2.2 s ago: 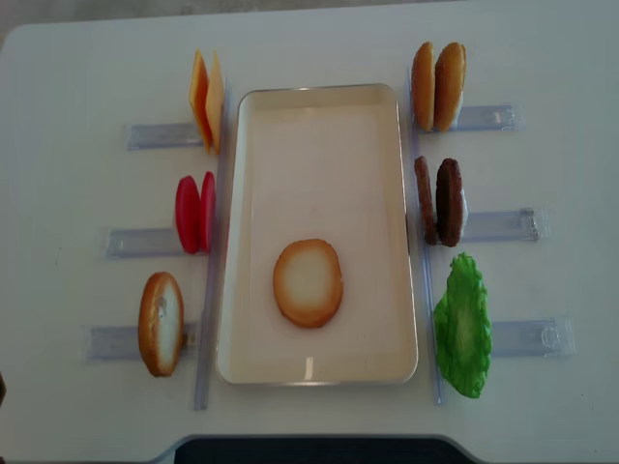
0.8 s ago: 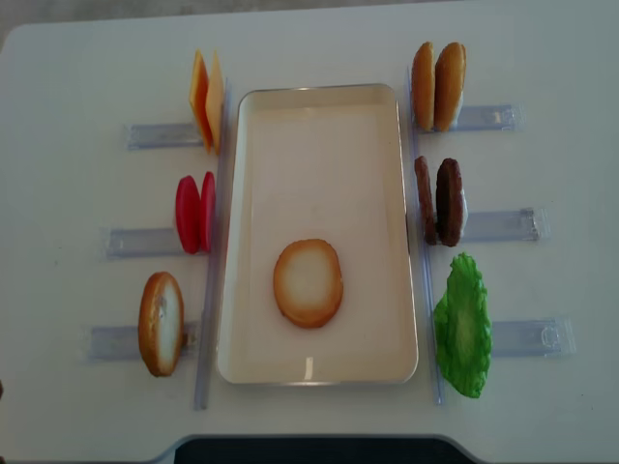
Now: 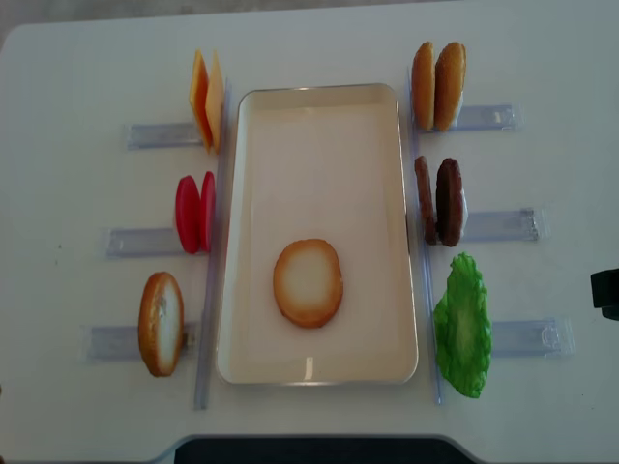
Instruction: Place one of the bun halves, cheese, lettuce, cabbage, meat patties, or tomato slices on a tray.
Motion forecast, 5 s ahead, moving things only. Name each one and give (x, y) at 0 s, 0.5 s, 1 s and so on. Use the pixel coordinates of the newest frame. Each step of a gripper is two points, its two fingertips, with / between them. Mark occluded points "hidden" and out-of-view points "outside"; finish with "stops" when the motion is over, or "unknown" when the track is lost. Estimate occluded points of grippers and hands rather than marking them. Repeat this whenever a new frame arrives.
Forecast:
green lettuce leaf: (469, 322) (469, 322) (469, 322) (469, 322) (469, 322) (469, 322) (471, 323) (475, 323) (486, 312) (467, 302) (372, 336)
black robot gripper: (594, 292)/(609, 313) (583, 286)/(603, 305) (540, 286)/(564, 304) (486, 295)/(507, 317) (457, 277)/(481, 303) (440, 279)/(469, 305) (442, 282)/(473, 305) (449, 284)/(480, 303) (468, 275)/(493, 291) (455, 264)/(475, 281) (373, 307)/(379, 314)

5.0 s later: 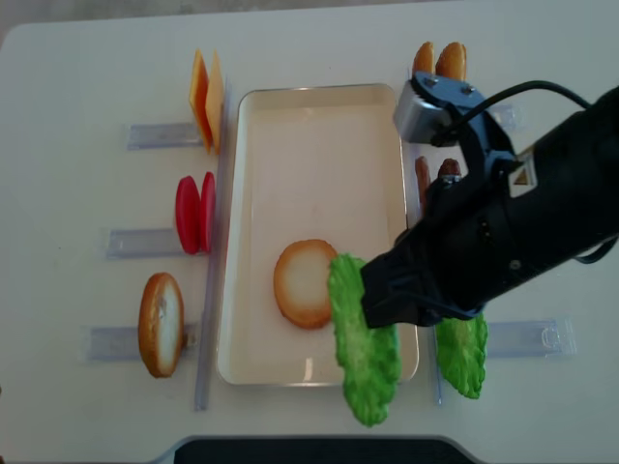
green lettuce leaf: (365, 338) (272, 353) (276, 323) (289, 291) (296, 283) (298, 277) (302, 280) (306, 283) stops
black robot gripper: (367, 310)/(371, 317) (278, 324)/(283, 331) (281, 298)/(285, 304) (294, 269)/(298, 274) (302, 260)/(306, 265) (305, 255)/(309, 261) (312, 258)/(316, 265) (314, 263)/(334, 267) (335, 246)/(368, 250) outside outside

